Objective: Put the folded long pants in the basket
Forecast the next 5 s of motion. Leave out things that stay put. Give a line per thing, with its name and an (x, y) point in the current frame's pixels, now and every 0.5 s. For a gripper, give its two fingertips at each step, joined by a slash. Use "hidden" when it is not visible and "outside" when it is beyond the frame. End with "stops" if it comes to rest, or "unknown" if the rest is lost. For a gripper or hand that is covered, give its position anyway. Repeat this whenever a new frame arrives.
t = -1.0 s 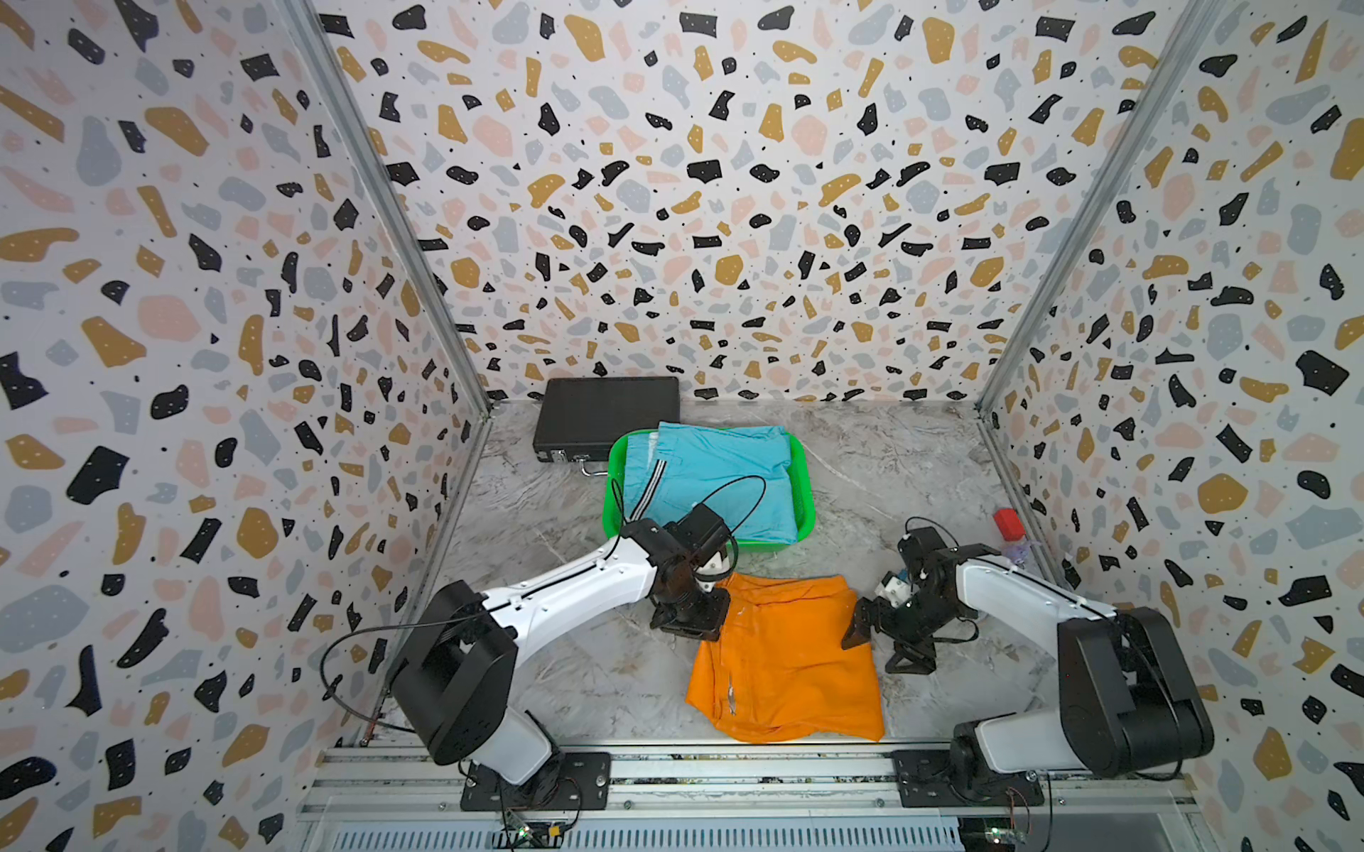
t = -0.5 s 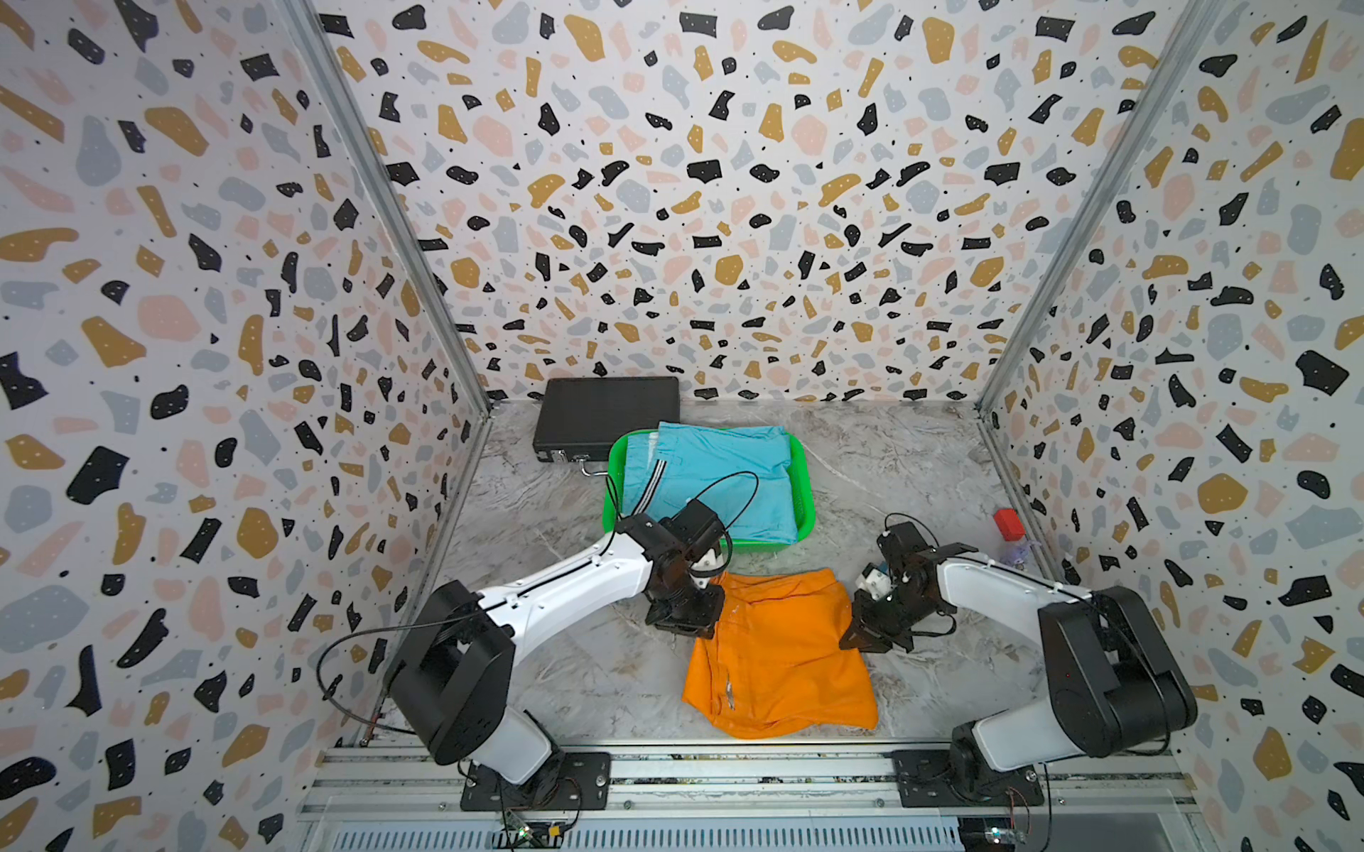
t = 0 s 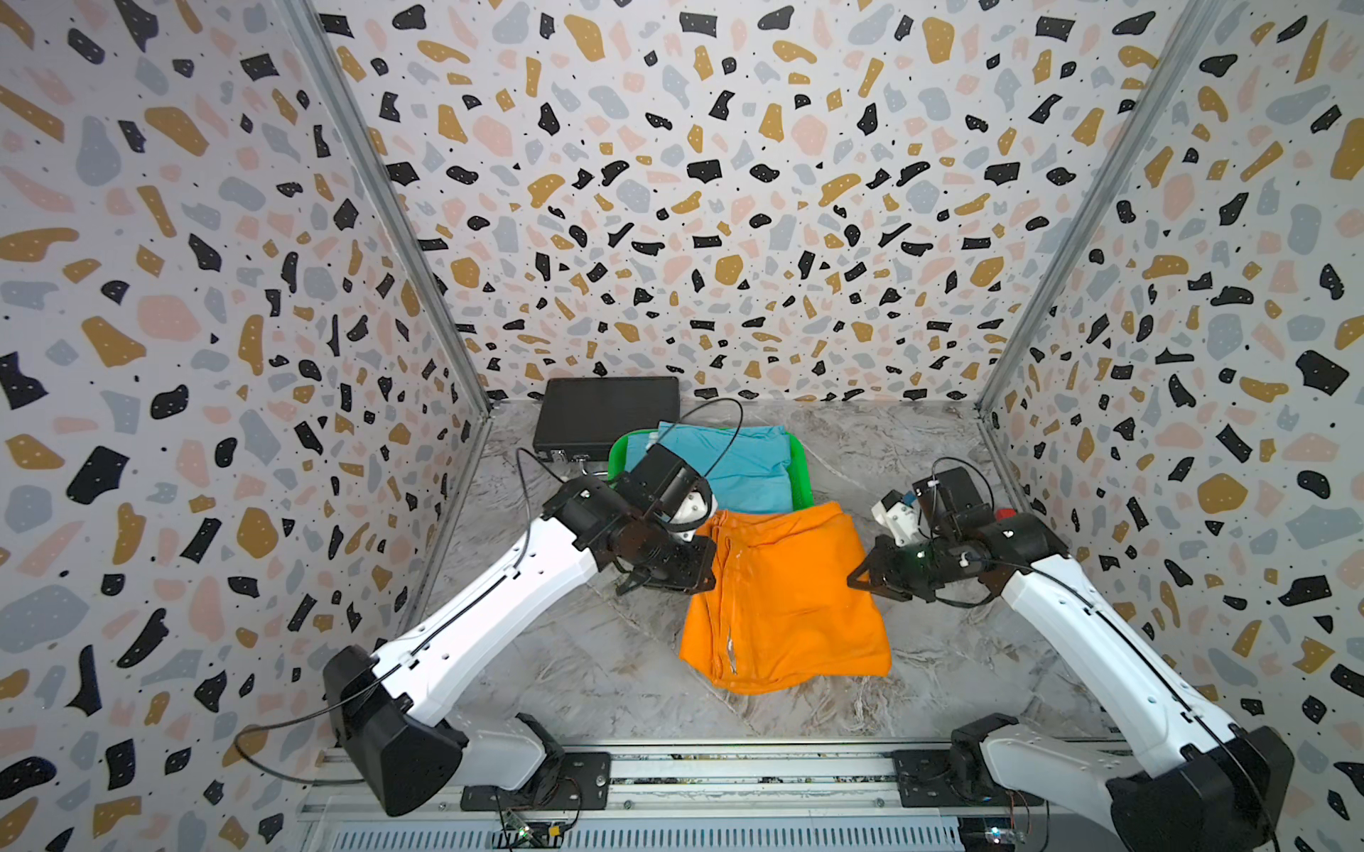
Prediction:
folded orange pants: (784, 599) (735, 484) (714, 481) stops
robot's left gripper: (713, 585)/(715, 585) (663, 479)/(665, 479) (644, 468)/(646, 468) (640, 480)/(641, 480) (637, 470)/(638, 469) (633, 480)/(642, 477) (576, 440)/(624, 425) (519, 525)/(575, 506) (511, 544)/(565, 526) (526, 530)/(579, 520) (535, 538)/(589, 531)
robot's right gripper: (850, 582)/(853, 583) (813, 474)/(816, 476) (778, 469)/(780, 471) (774, 481)/(777, 482) (773, 470)/(776, 471) (773, 477)/(776, 478) (782, 440)/(825, 447) (865, 509)/(922, 498) (891, 523)/(948, 519) (907, 532)/(963, 534) (906, 532)/(961, 535)

